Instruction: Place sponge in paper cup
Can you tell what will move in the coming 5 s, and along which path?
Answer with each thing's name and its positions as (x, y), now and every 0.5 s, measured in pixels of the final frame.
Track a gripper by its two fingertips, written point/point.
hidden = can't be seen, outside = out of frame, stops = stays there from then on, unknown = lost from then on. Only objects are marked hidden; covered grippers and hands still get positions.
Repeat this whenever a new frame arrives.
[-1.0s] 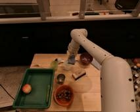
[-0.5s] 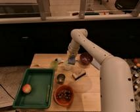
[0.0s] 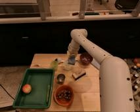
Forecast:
blue sponge: (72, 60) (71, 61) (70, 61) (69, 61) (67, 62) stops
robot's right gripper: (70, 59)/(69, 59) (70, 60)/(69, 60) (69, 61)/(68, 61) (70, 60)/(64, 62) (72, 59)/(60, 63) (72, 59)/(61, 63) (73, 58)/(62, 61) stops

